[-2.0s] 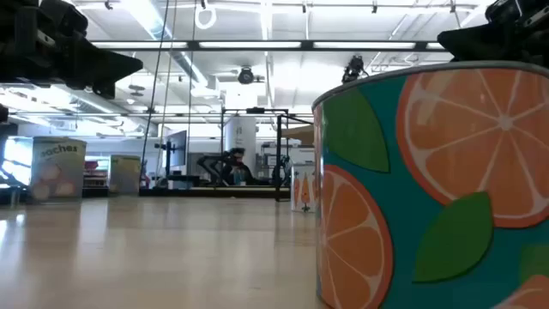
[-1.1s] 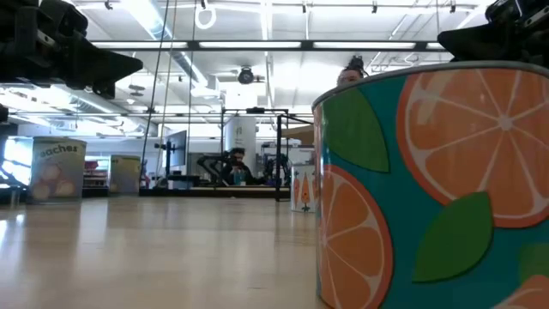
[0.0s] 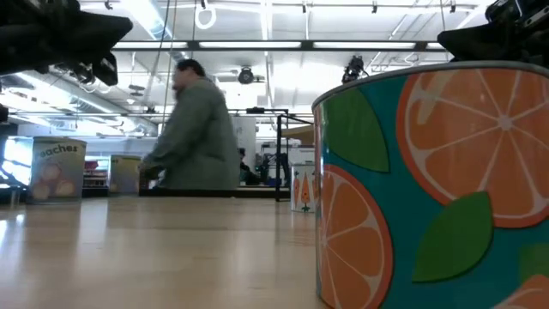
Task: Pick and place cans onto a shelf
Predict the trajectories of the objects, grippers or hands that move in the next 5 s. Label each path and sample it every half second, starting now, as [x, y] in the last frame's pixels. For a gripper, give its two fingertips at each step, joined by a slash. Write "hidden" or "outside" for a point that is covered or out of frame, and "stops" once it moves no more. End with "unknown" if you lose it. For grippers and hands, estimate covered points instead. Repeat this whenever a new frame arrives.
robot's left gripper: [131, 28]/[129, 25] [152, 84]/[152, 81] [126, 75]/[133, 59] [143, 30]/[147, 7] [145, 29]/[149, 8] [101, 96]/[121, 82] [84, 119]/[110, 111] [107, 90]/[131, 82] [113, 88]/[134, 82] [57, 90]/[76, 89] [113, 95]/[130, 90]

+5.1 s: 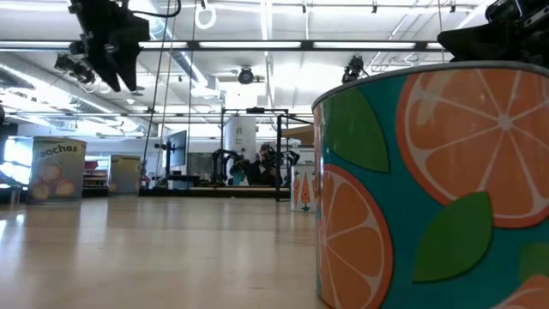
robot's left gripper: [118, 92]/[133, 91] [76, 105]/[93, 104] [85, 104]/[105, 98] [57, 135]/[75, 132] [65, 142]/[79, 136] [67, 134]/[87, 129] [70, 132]/[83, 128] [74, 136]/[79, 135] [67, 139]/[71, 138] stops

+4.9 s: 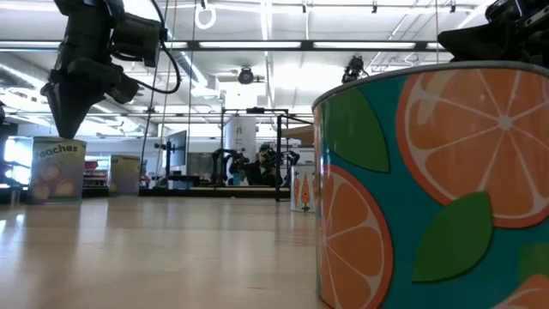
peaches can: [57, 169] [57, 169] [57, 169] [75, 167] [113, 159] [106, 166] [127, 166] [125, 182] stops
robot's left gripper: [64, 139]/[67, 138] [64, 139]/[68, 138] [65, 138]/[65, 138] [86, 131]/[86, 131] [113, 120]/[113, 119] [114, 128]/[114, 128] [127, 113]/[130, 111] [137, 113]/[152, 108] [141, 116]/[147, 115] [118, 115]/[124, 118] [97, 115]/[134, 114]

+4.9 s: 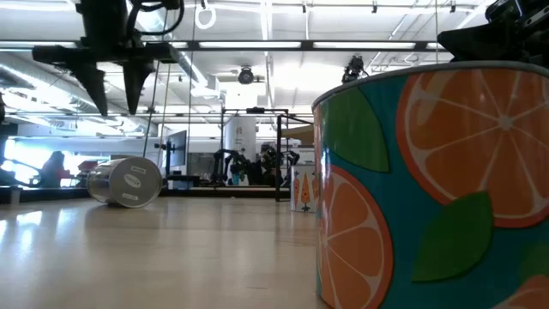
peaches can: [124, 182] [124, 182] [127, 183] [125, 182] [176, 148] [233, 54] [294, 54] [313, 75] [317, 98] [317, 106] [317, 107]
robot's left gripper: [105, 115]/[131, 114] [81, 127]/[133, 132] [79, 167]/[128, 173] [82, 205]/[132, 202] [148, 176]/[183, 164] [235, 48]/[258, 32] [295, 42]/[312, 28] [320, 76]/[341, 64] [315, 91]/[337, 81] [315, 92]/[339, 82] [313, 67]/[338, 55]
robot's right gripper: [438, 38]/[438, 39] [438, 38]/[438, 39] [438, 38]/[438, 39] [438, 38]/[438, 39] [438, 38]/[438, 39] [438, 38]/[438, 39] [438, 38]/[438, 39] [432, 43]/[432, 43] [436, 5]/[435, 6] [425, 32]/[425, 33] [384, 30]/[385, 35]

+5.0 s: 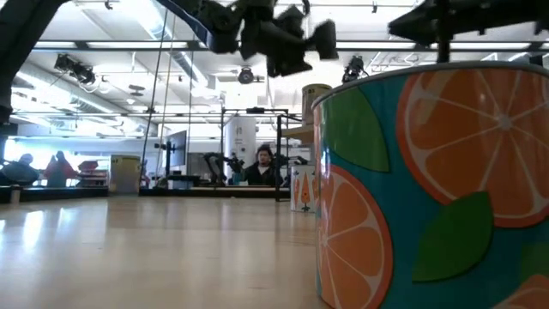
robot's left gripper: [313, 67]/[338, 55] [259, 37]/[281, 29] [221, 45]/[243, 40] [220, 44]/[242, 38] [223, 43]/[244, 34] [234, 11]/outside [237, 8]/outside [231, 21]/[246, 4] [184, 86]/[207, 82] [157, 116]/[183, 116] [174, 106]/[196, 109]
robot's right gripper: [384, 30]/[385, 35] [321, 64]/[323, 67] [301, 93]/[303, 95] [320, 94]/[321, 94] [336, 83]/[336, 83] [327, 95]/[327, 95] [331, 97]/[331, 97] [342, 62]/[342, 62] [357, 29]/[357, 30] [359, 30]/[360, 31] [340, 27]/[349, 32]

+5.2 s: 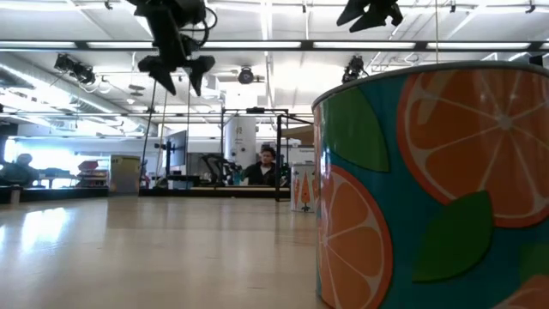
yellow-green fruit can: [124, 175] [124, 175] [124, 175] [124, 175] [125, 173] [123, 178] [121, 182] [121, 183] [118, 183] stops
robot's left gripper: [175, 95]/[199, 96] [171, 92]/[188, 92] [159, 103]/[170, 104] [113, 130]/[150, 131] [102, 153]/[137, 153] [112, 166]/[145, 165] [150, 148]/[173, 153] [151, 163]/[144, 163] [144, 179]/[135, 178] [139, 188]/[126, 187] [129, 193]/[119, 195]
robot's right gripper: [337, 26]/[350, 32] [332, 20]/[346, 30] [339, 23]/[351, 35] [330, 36]/[342, 47] [324, 45]/[336, 54] [324, 46]/[338, 56] [329, 53]/[343, 61] [334, 54]/[348, 63] [337, 57]/[351, 67] [338, 59]/[351, 67] [360, 16]/[371, 25]

